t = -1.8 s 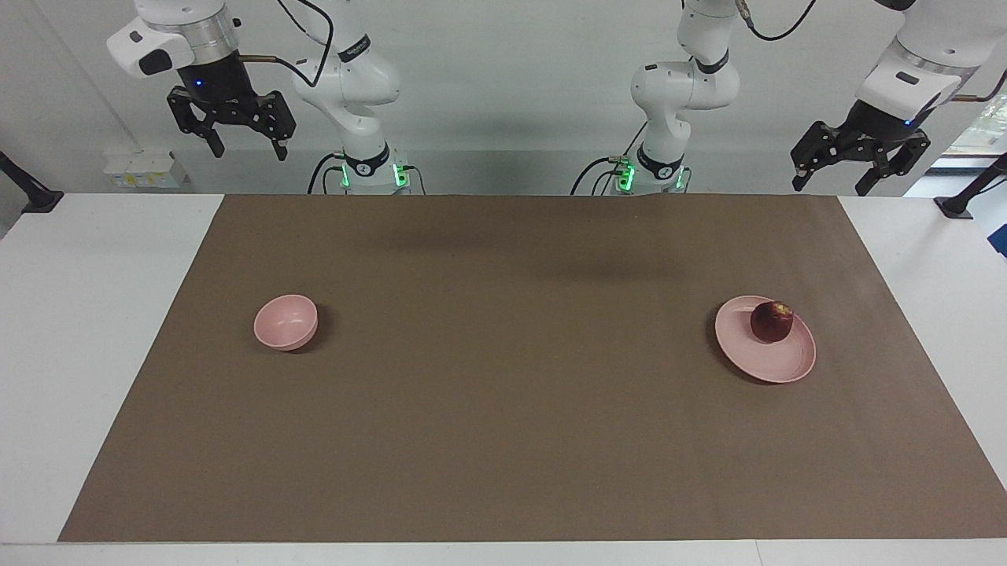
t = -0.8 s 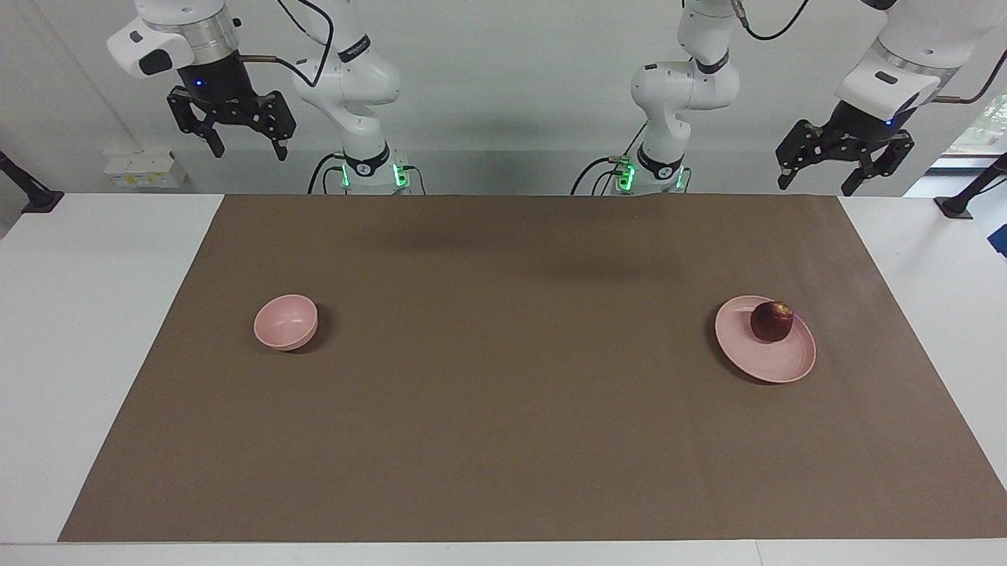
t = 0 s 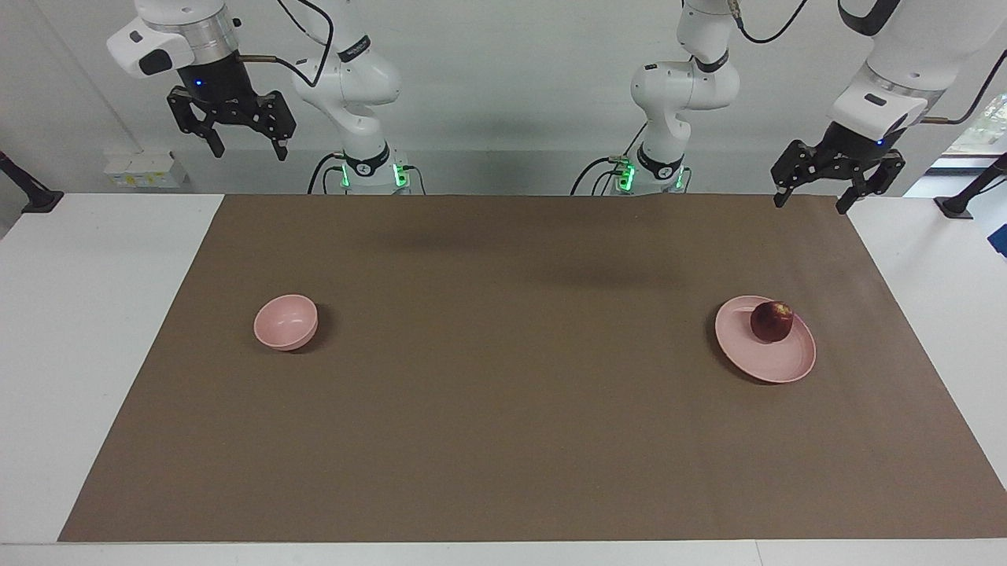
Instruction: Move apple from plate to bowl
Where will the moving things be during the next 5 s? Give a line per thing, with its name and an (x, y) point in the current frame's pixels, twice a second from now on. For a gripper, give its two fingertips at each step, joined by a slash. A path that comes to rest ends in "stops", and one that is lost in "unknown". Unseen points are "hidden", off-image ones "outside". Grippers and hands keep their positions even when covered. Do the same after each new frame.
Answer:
dark red apple: (771, 321) (771, 321) (771, 321) (771, 321) (771, 321) (770, 321) (769, 325) (746, 332) (678, 333) (606, 318) (553, 304)
robot's left gripper: (781, 205)/(839, 210) (777, 254)/(832, 260) (789, 287)/(839, 294) (764, 312)/(809, 319) (756, 323)/(799, 328) (753, 323)/(787, 327) (760, 326)/(791, 331) (732, 333)/(762, 340) (664, 331)/(693, 342) (583, 315)/(609, 330) (534, 299)/(559, 315)
robot's right gripper: (222, 153)/(281, 156) (222, 153)/(281, 156) (222, 153)/(281, 156) (222, 153)/(281, 156) (222, 153)/(281, 156) (222, 153)/(281, 156) (222, 151)/(280, 154) (253, 160)/(310, 156) (319, 211)/(367, 208) (384, 259)/(419, 265) (443, 281)/(456, 304)

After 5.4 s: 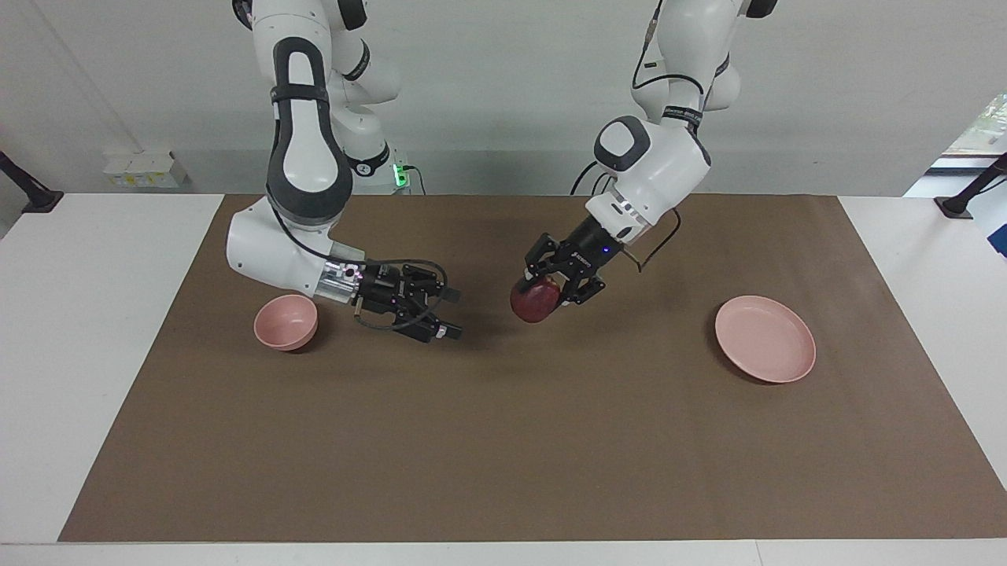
dark red apple: (533, 300) (526, 298) (521, 294) (519, 293) (522, 294) (523, 294) (506, 302) (457, 317) (373, 319) (299, 321) (278, 321)
robot's left gripper: (520, 291)/(545, 310) (513, 288)/(538, 309) (508, 285)/(533, 307) (505, 284)/(530, 306) (507, 286)/(532, 307) (506, 285)/(532, 307) (497, 273)/(532, 304) (515, 282)/(551, 311) (591, 306)/(636, 325) (654, 316)/(703, 329) (726, 277)/(784, 286)
robot's right gripper: (458, 299)/(460, 332) (479, 295)/(481, 330) (497, 286)/(499, 321) (501, 283)/(504, 316) (514, 285)/(518, 317) (520, 288)/(524, 313) (511, 295)/(515, 319) (451, 321)/(462, 339) (355, 326)/(379, 337) (271, 320)/(303, 327) (268, 323)/(301, 327)

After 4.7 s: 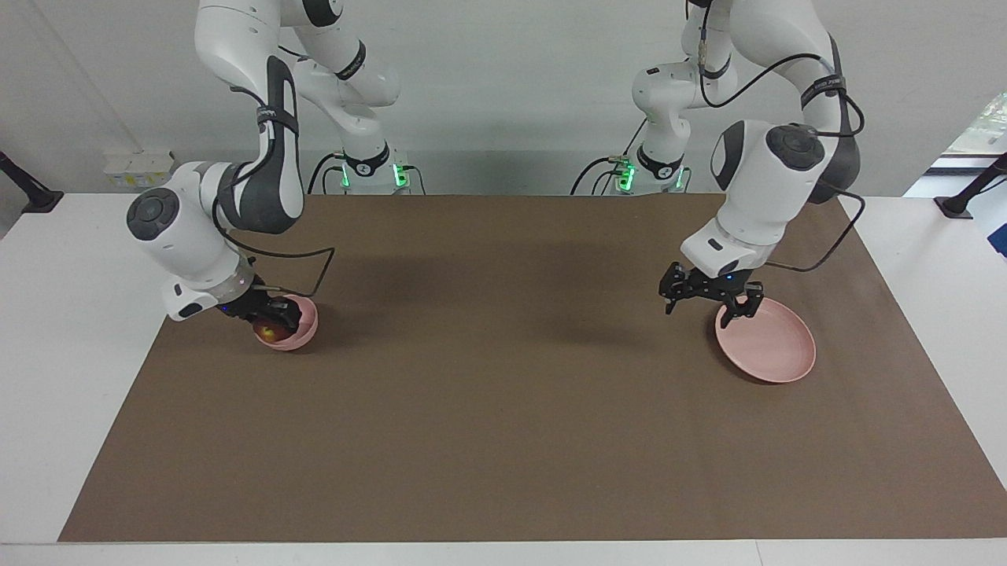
robot's left gripper: (671, 312)/(722, 324) (742, 257)/(802, 264) (766, 188)/(828, 192) stops
robot's right gripper: (260, 323)/(293, 328) (268, 321)/(301, 325) (265, 319)/(297, 322) (267, 318)/(301, 323) (260, 318)/(303, 323) (253, 296)/(299, 303) (310, 259)/(357, 269) (292, 217)/(344, 225) (244, 158)/(302, 163) (239, 168)/(296, 173) (237, 171)/(293, 176)

